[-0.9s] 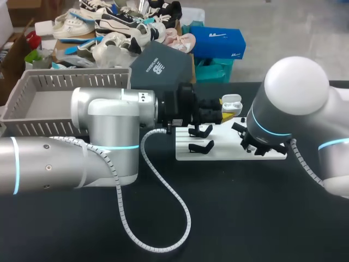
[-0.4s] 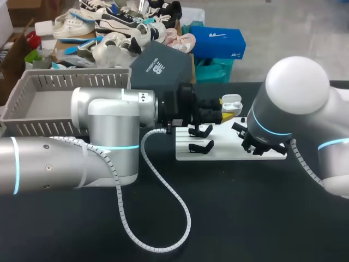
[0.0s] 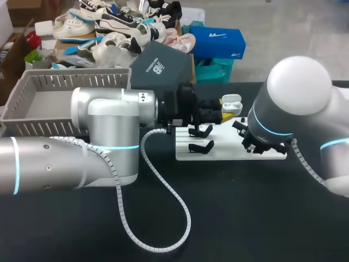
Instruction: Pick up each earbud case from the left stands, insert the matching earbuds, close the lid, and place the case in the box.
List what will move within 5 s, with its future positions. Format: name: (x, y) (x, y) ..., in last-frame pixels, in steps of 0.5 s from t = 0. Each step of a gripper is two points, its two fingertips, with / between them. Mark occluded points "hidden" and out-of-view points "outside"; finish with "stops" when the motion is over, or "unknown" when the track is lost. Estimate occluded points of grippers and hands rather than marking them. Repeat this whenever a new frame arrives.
white earbud: hidden hidden hidden hidden (238, 106) (234, 106) (230, 106) stops
robot's right gripper: (250, 148)/(255, 150) (257, 147)/(262, 149) (262, 133)/(268, 132) (254, 112)/(258, 108) (243, 102)/(248, 99) (234, 99)/(238, 96) (229, 101)/(233, 99) (230, 102)/(234, 99) stops

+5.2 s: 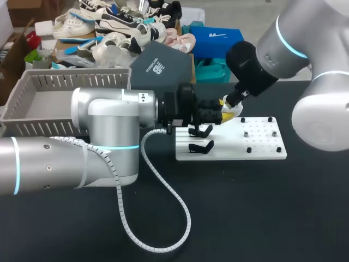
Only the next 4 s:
white earbud case: (232, 106) (232, 106) (232, 106) (232, 106) (232, 106) (232, 106) (232, 107) (230, 106) (226, 103)
robot's left gripper: (231, 108)/(233, 115) (231, 108)/(233, 115) (232, 108)/(233, 115) (232, 107)/(233, 115) (232, 107)/(233, 115) (232, 107)/(233, 115) (232, 108)/(233, 115) (231, 108)/(233, 115) (207, 90)/(209, 98)
robot's right gripper: (230, 105)/(234, 102) (229, 104)/(233, 102) (226, 106)/(234, 100) (232, 94)/(241, 88) (237, 81)/(245, 77) (232, 89)/(239, 85) (231, 92)/(238, 88) (236, 95)/(244, 92) (261, 100)/(269, 98)

